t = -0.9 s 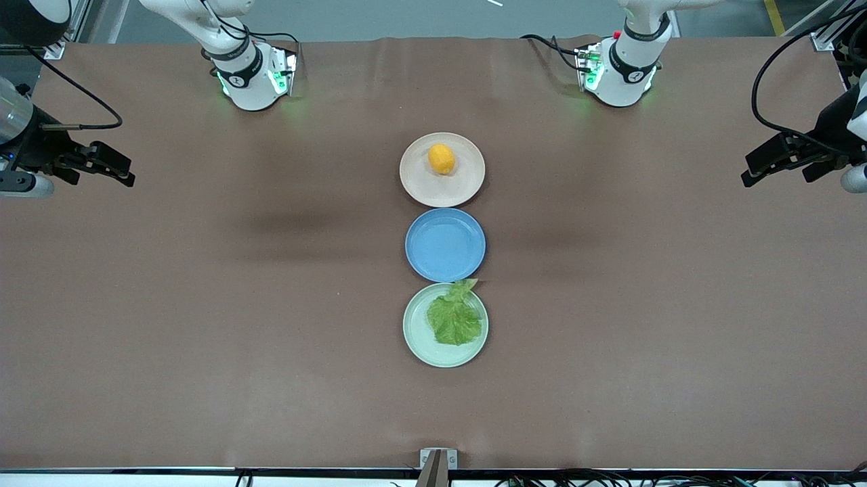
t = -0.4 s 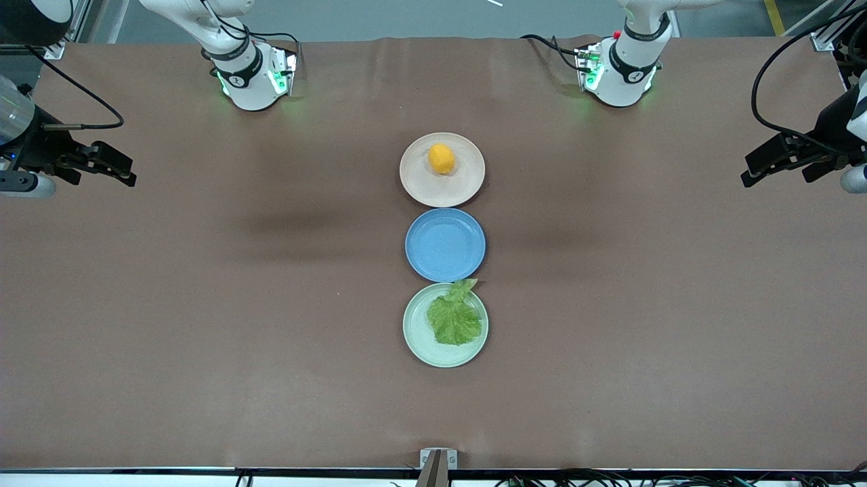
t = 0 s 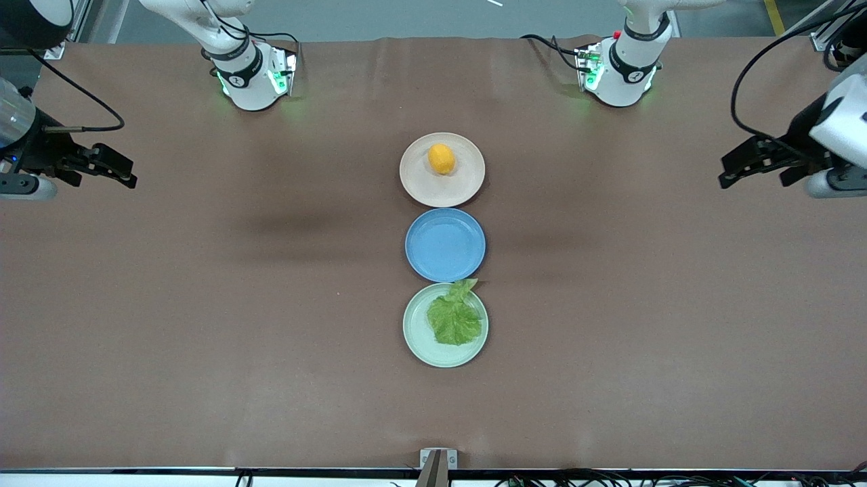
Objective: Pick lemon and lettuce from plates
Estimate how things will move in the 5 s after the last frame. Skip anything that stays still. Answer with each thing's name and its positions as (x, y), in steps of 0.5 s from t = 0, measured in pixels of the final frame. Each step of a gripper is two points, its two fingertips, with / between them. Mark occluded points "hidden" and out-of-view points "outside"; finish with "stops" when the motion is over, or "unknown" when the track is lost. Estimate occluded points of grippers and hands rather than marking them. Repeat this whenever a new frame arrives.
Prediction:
yellow lemon: (442, 158) (442, 158) (442, 158) (442, 158) (442, 158) (442, 158) (442, 158) (442, 158) (436, 164) (428, 172) (331, 216)
green lettuce leaf: (455, 315) (455, 315) (455, 315) (455, 315) (455, 315) (455, 315) (455, 315) (453, 317) (465, 314) (485, 309) (543, 277)
robot's left gripper: (722, 185)/(777, 183) (589, 238)/(635, 232) (505, 273)/(544, 259) (457, 311)/(483, 288) (452, 319)/(475, 296) (452, 324)/(474, 302) (452, 325)/(472, 306) (456, 322)/(467, 311) (459, 321)/(461, 319) (483, 317)/(484, 317) (567, 264)/(568, 263)
robot's right gripper: (84, 183)/(134, 184) (141, 222)/(185, 218) (248, 198)/(290, 197) (368, 166)/(408, 161) (421, 157)/(456, 150) (423, 155)/(456, 146) (421, 159)/(453, 151) (425, 162)/(456, 154) (429, 165)/(451, 159) (421, 173)/(443, 170) (314, 216)/(342, 220)

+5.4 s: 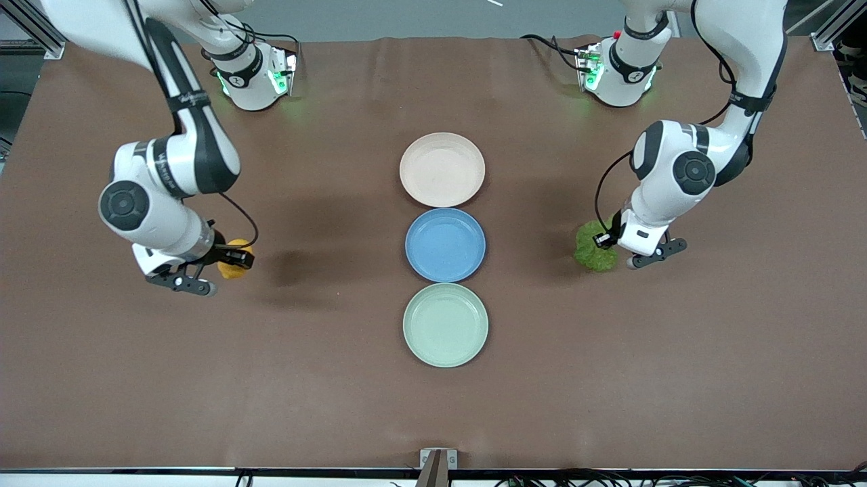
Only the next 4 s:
yellow lemon: (234, 258) (230, 279) (231, 291) stops
robot's left gripper: (604, 247)/(605, 246) (620, 247)/(621, 247) (615, 253)/(636, 249) (650, 231)/(691, 226) (705, 194)/(755, 192) (726, 178)/(779, 177) (733, 171)/(786, 170) (742, 170)/(797, 169) (746, 169)/(802, 169)
robot's right gripper: (223, 259)/(248, 264) (217, 280)/(241, 283) (219, 293)/(242, 295) (207, 291)/(243, 293) (163, 267)/(206, 266) (118, 252)/(168, 250) (103, 244)/(155, 243) (89, 219)/(140, 215) (96, 189)/(147, 185)

